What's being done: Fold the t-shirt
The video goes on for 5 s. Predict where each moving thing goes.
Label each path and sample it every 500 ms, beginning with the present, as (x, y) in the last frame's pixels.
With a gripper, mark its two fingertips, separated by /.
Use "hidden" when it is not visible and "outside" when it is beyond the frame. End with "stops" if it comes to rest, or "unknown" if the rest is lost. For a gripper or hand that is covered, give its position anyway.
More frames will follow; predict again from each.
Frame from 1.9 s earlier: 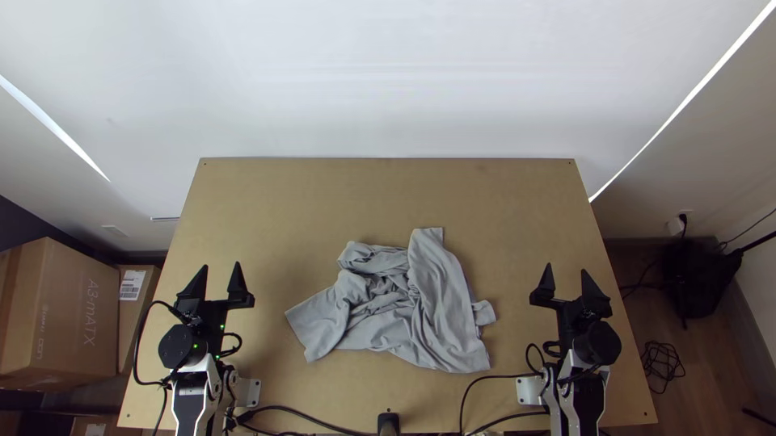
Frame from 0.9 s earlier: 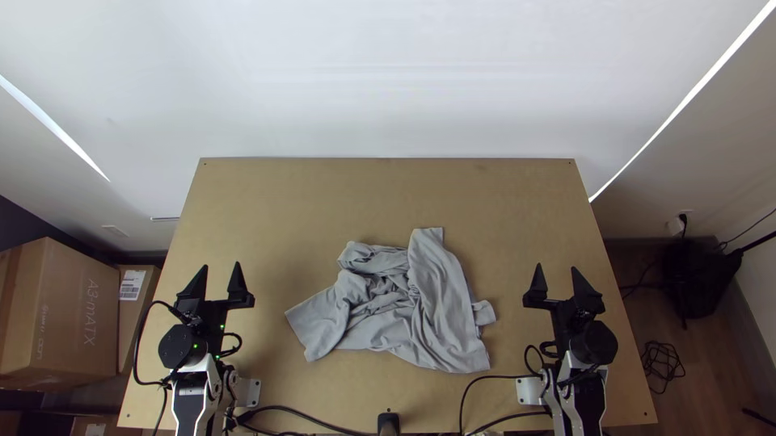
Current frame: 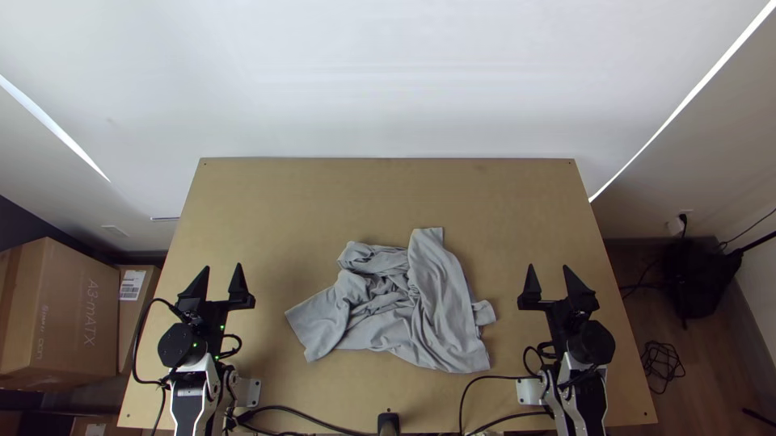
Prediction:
gray t-shirt: (400, 304) (400, 304) (400, 304) (400, 304) (400, 304) (400, 304) (400, 304) (413, 291) (422, 263) (431, 252) (440, 246)
robot's left gripper: (213, 266)/(248, 265) (194, 229)/(235, 230) (168, 215)/(212, 211) (167, 252)/(209, 244) (170, 264)/(211, 254) (171, 265)/(212, 255) (172, 266)/(212, 255) (199, 268)/(237, 262) (271, 271)/(303, 283) (330, 280)/(355, 298) (358, 280)/(382, 297)
robot's right gripper: (528, 263)/(565, 264) (520, 226)/(561, 220) (424, 190)/(461, 166) (346, 258)/(374, 229) (328, 295)/(359, 272) (320, 303)/(348, 281) (322, 298)/(349, 278) (339, 227)/(373, 214) (410, 157)/(445, 157) (489, 141)/(522, 151) (512, 155)/(545, 167)

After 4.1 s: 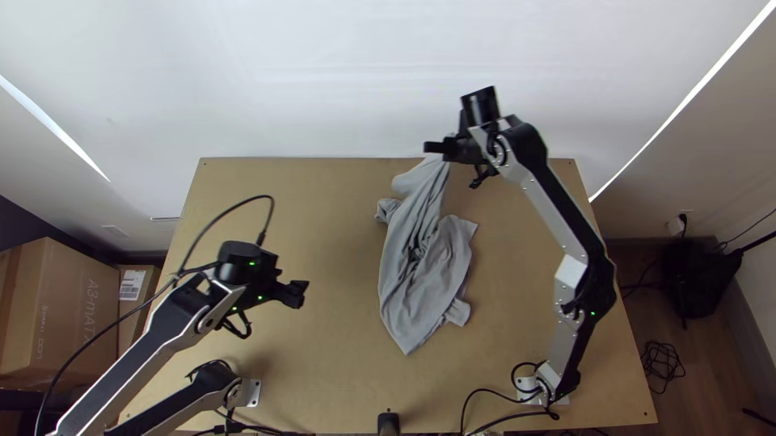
gray t-shirt: (423, 257) (432, 251) (442, 245) (451, 239) (434, 217) (417, 196) (409, 192) (415, 216) (422, 240) (423, 250) (422, 251)
robot's left gripper: (282, 274)/(313, 288) (338, 283)/(364, 302) (361, 280)/(386, 297) (374, 289)/(398, 306) (374, 278)/(399, 293) (301, 186)/(332, 192) (250, 140)/(285, 147) (304, 267)/(329, 287) (313, 317)/(332, 343) (318, 299)/(337, 317) (335, 307)/(355, 312)
robot's right gripper: (427, 147)/(462, 149) (498, 143)/(532, 154) (514, 156)/(548, 169) (518, 159)/(551, 172) (523, 163)/(555, 177) (537, 155)/(569, 170) (553, 128)/(589, 143) (544, 161)/(582, 172) (533, 196)/(569, 206) (531, 199)/(566, 210) (523, 206)/(557, 218)

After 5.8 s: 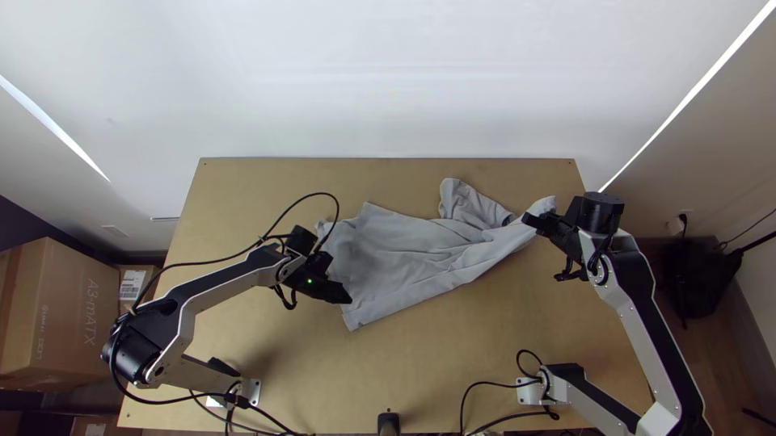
gray t-shirt: (422, 251) (422, 251) (422, 251) (422, 251) (422, 244) (422, 235) (411, 180) (400, 126) (399, 161) (403, 281) (394, 329)
robot's left gripper: (339, 303)/(359, 309) (339, 306)/(360, 313) (342, 306)/(363, 312) (341, 302)/(362, 309) (335, 274)/(357, 282) (292, 214)/(317, 219) (230, 140)/(263, 144) (130, 46)/(184, 47) outside/(7, 59) (59, 163)/(120, 165) (219, 236)/(255, 235)
robot's right gripper: (523, 207)/(556, 220) (523, 206)/(556, 219) (523, 206)/(556, 218) (521, 208)/(554, 220) (521, 207)/(554, 219) (528, 209)/(563, 219) (543, 158)/(581, 168) (603, 11)/(647, 29) outside (642, 166)/(674, 161) (481, 221)/(511, 220)

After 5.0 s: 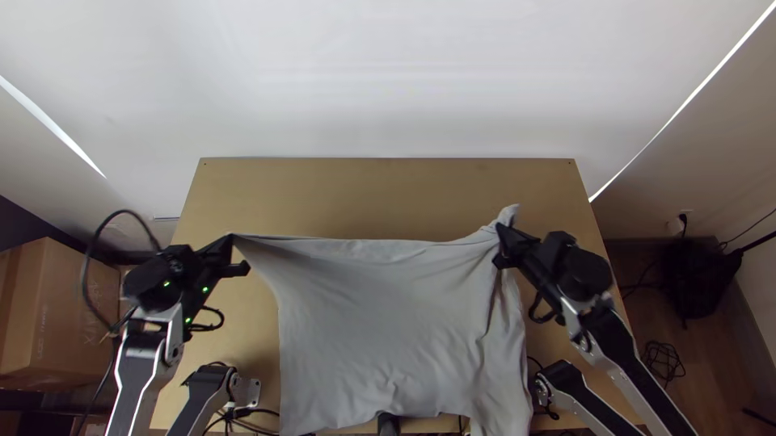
gray t-shirt: (394, 329) (395, 322) (396, 275) (397, 267) (399, 259) stops
robot's left gripper: (219, 236)/(255, 235) (258, 216)/(288, 213) (262, 187)/(289, 182) (263, 171)/(289, 164) (227, 154)/(258, 145) (206, 161)/(241, 153) (205, 170)/(241, 163) (203, 176)/(239, 169) (202, 176)/(238, 169) (207, 186)/(243, 180) (254, 249)/(286, 261)
robot's right gripper: (481, 221)/(511, 220) (458, 197)/(484, 203) (461, 162)/(485, 171) (461, 148)/(485, 158) (486, 141)/(513, 153) (530, 198)/(552, 218) (512, 253)/(536, 271) (509, 275)/(533, 291) (505, 277)/(527, 292) (495, 276)/(518, 288) (496, 277)/(519, 288)

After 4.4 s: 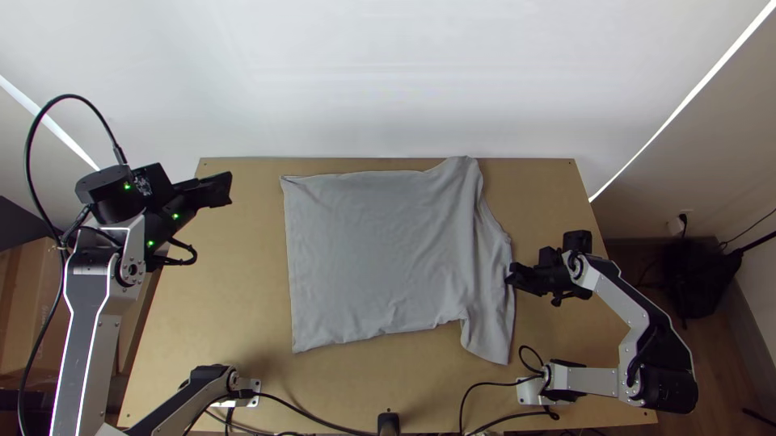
gray t-shirt: (399, 256) (399, 256) (399, 256) (399, 256) (399, 256) (400, 256) (401, 256) (406, 236) (382, 180) (377, 113) (386, 126)
robot's left gripper: (204, 181)/(240, 175) (244, 225)/(279, 233) (269, 315)/(294, 335) (276, 336)/(297, 360) (282, 337)/(302, 363) (284, 340)/(303, 366) (291, 327)/(311, 352) (267, 271)/(295, 284) (206, 158)/(249, 160) (126, 49)/(182, 42) outside
robot's right gripper: (495, 276)/(518, 288) (495, 276)/(519, 288) (497, 276)/(521, 288) (498, 276)/(522, 288) (501, 276)/(525, 288) (501, 275)/(525, 287) (505, 274)/(529, 288) (524, 247)/(544, 265) (535, 149)/(562, 160) (580, 41)/(616, 50) outside

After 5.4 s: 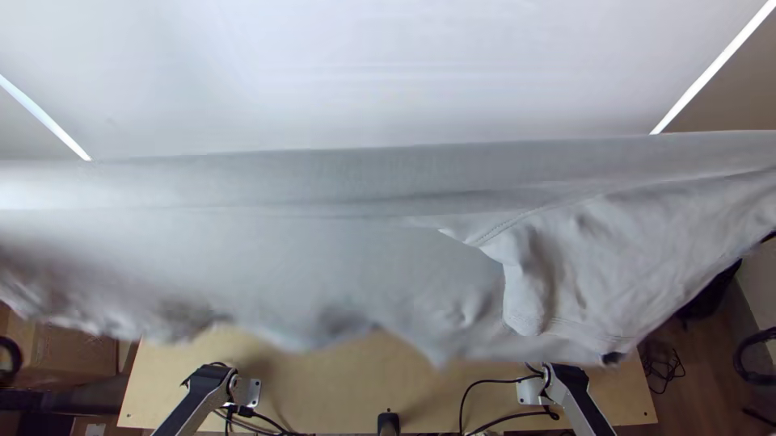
gray t-shirt: (400, 245) (394, 321) (394, 307) (393, 290) (391, 269) (390, 261) (390, 263) (390, 269) stops
robot's left gripper: outside (186, 237)/(227, 235) (227, 220)/(260, 215) (246, 204)/(276, 198) (256, 186)/(284, 181) (258, 186)/(286, 180) (255, 192)/(283, 186) (251, 208)/(279, 201) (255, 229)/(284, 224) (251, 240)/(280, 235) (234, 238)/(264, 231)
robot's right gripper: outside (551, 194)/(582, 201) (516, 205)/(541, 213) (496, 190)/(519, 199) (485, 170)/(508, 180) (482, 163)/(505, 173) (484, 162)/(508, 173) (486, 177)/(511, 187) (487, 197)/(511, 207) (492, 214)/(517, 225) (509, 246)/(535, 260)

